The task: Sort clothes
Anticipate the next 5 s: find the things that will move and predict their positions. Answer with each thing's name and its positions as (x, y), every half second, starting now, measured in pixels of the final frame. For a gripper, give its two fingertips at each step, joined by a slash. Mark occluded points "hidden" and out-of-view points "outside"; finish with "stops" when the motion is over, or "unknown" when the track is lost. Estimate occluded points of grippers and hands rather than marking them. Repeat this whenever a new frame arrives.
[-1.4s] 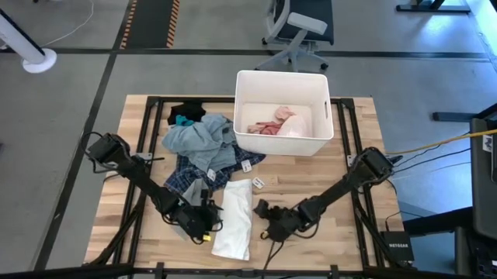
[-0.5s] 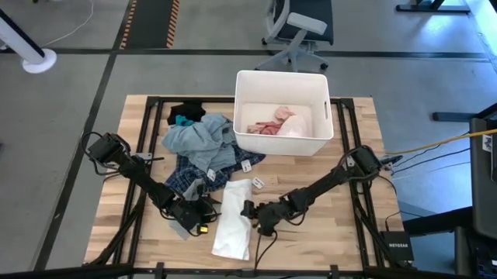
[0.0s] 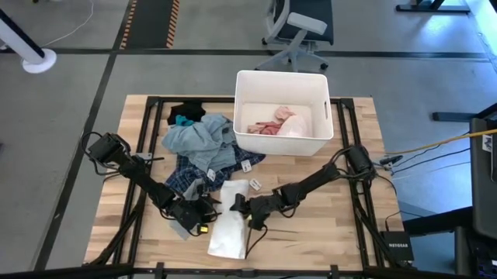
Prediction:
white folded garment: (230, 219) (232, 206) (233, 193) (237, 171) (252, 118) (262, 103) (285, 114) (290, 118) (296, 122) stops
robot's left gripper: (221, 204)/(221, 213) (221, 205)/(221, 214) (220, 205)/(220, 214) (220, 205)/(220, 214) (220, 205)/(220, 214) (218, 203)/(219, 213) (219, 204)/(219, 213) (219, 204)/(219, 213) (218, 204)/(219, 213) (218, 207)/(218, 216) (203, 204)/(203, 214)
robot's right gripper: (239, 213)/(232, 210) (229, 204)/(229, 204) (231, 194)/(231, 193) (244, 157)/(244, 157) (268, 96)/(268, 95) (272, 89)/(273, 88) (279, 102)/(281, 99) (277, 100)/(282, 88) (298, 119)/(298, 106) (296, 127)/(298, 115) (284, 162)/(285, 149)

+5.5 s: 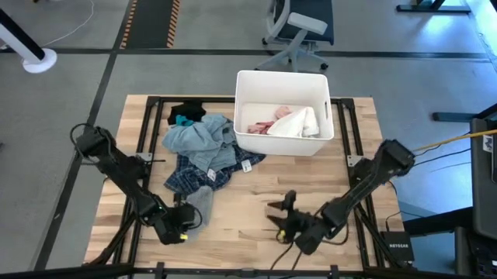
gray shorts: (196, 212) (223, 222) (223, 223) (224, 221) (224, 239) (220, 243) (218, 238) (220, 234) (221, 231) (225, 226) (235, 217)
robot's left gripper: (194, 215)/(194, 224) (225, 223)/(223, 233) (224, 233)/(221, 243) (226, 229)/(224, 238) (221, 236)/(221, 236) (211, 236)/(211, 236) (215, 225)/(215, 225) (217, 222)/(217, 222) (217, 222)/(217, 222) (218, 222)/(218, 223) (214, 202)/(214, 202)
robot's right gripper: (267, 216)/(268, 204) (254, 223)/(253, 212) (250, 224)/(249, 213) (251, 222)/(250, 211) (252, 222)/(250, 211) (253, 229)/(248, 219) (253, 243)/(248, 232) (253, 241)/(249, 232) (245, 233)/(244, 229) (250, 225)/(250, 224) (261, 213)/(260, 212)

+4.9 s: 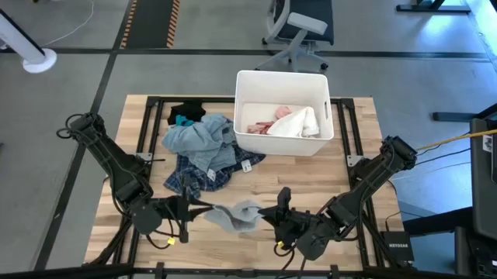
gray shorts: (234, 217) (238, 216) (234, 224) (230, 222) (226, 206) (226, 205) (224, 203) (221, 195) stops
robot's left gripper: (215, 205)/(215, 205) (208, 210)/(208, 211) (211, 237)/(211, 238) (210, 197)/(210, 198) (208, 179)/(210, 185) (213, 206)/(214, 214) (216, 189)/(218, 195) (215, 168)/(218, 174) (220, 169)/(222, 175) stops
robot's right gripper: (259, 215)/(258, 213) (267, 223)/(267, 221) (268, 251)/(267, 249) (259, 211)/(259, 208) (258, 196)/(256, 186) (254, 230)/(250, 220) (248, 224)/(245, 214) (255, 241)/(251, 231) (231, 231)/(228, 220) (228, 222)/(226, 212) (230, 211)/(230, 208)

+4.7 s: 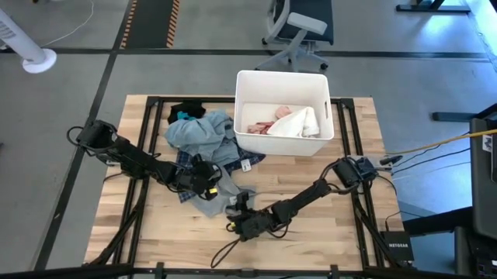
gray shorts: (221, 195) (222, 196) (223, 197) (227, 200) (231, 203) (234, 204) (237, 208) (237, 213) (237, 214) (241, 215) (241, 217)
robot's left gripper: (219, 170)/(222, 176) (218, 170)/(221, 176) (217, 170)/(220, 176) (217, 170)/(220, 176) (218, 175)/(220, 182) (213, 202)/(213, 209) (214, 224)/(214, 231) (220, 228)/(219, 235) (230, 194)/(231, 201) (223, 185)/(225, 191) (223, 196)/(224, 203)
robot's right gripper: (230, 216)/(229, 207) (229, 211)/(229, 210) (235, 229)/(235, 228) (244, 237)/(240, 231) (259, 238)/(253, 227) (261, 237)/(255, 227) (268, 248)/(262, 237) (265, 241)/(260, 230) (262, 231)/(257, 221) (267, 243)/(262, 233) (271, 224)/(266, 215)

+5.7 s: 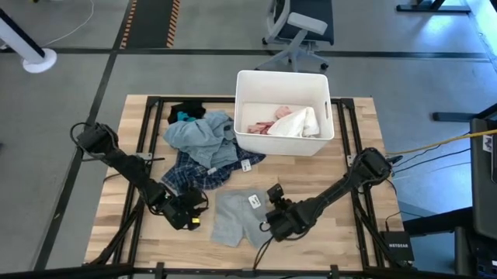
gray shorts: (241, 217) (241, 217) (241, 217) (241, 218) (238, 218) (232, 215) stops
robot's left gripper: (207, 201)/(209, 208) (209, 198)/(211, 204) (210, 196)/(211, 203) (210, 196)/(211, 203) (214, 199)/(215, 206) (219, 197)/(221, 203) (219, 198)/(221, 204) (213, 201)/(214, 207) (211, 197)/(213, 204) stops
robot's right gripper: (275, 204)/(270, 195) (270, 204)/(265, 197) (265, 204)/(258, 199) (260, 203)/(260, 203) (251, 203)/(250, 202) (239, 197)/(239, 195) (228, 200)/(228, 198) (249, 199)/(244, 189) (266, 209)/(261, 201) (259, 212)/(255, 207) (253, 214)/(252, 214)

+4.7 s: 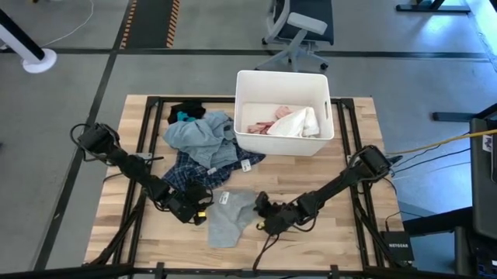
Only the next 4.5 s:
gray shorts: (231, 216) (230, 218) (231, 219) (225, 221) (215, 222) stops
robot's left gripper: (212, 197)/(214, 203) (212, 197)/(213, 203) (212, 197)/(214, 203) (212, 197)/(214, 203) (207, 204)/(208, 210) (205, 199)/(206, 206) (205, 217)/(204, 224) (211, 219)/(210, 227) (212, 221)/(212, 222) (198, 237)/(198, 238)
robot's right gripper: (257, 213)/(254, 209) (255, 218)/(255, 218) (248, 229)/(248, 229) (226, 226)/(226, 226) (211, 230)/(211, 229) (210, 225)/(210, 224) (210, 218)/(210, 218) (210, 219)/(210, 218) (210, 219)/(210, 218) (237, 222)/(233, 219)

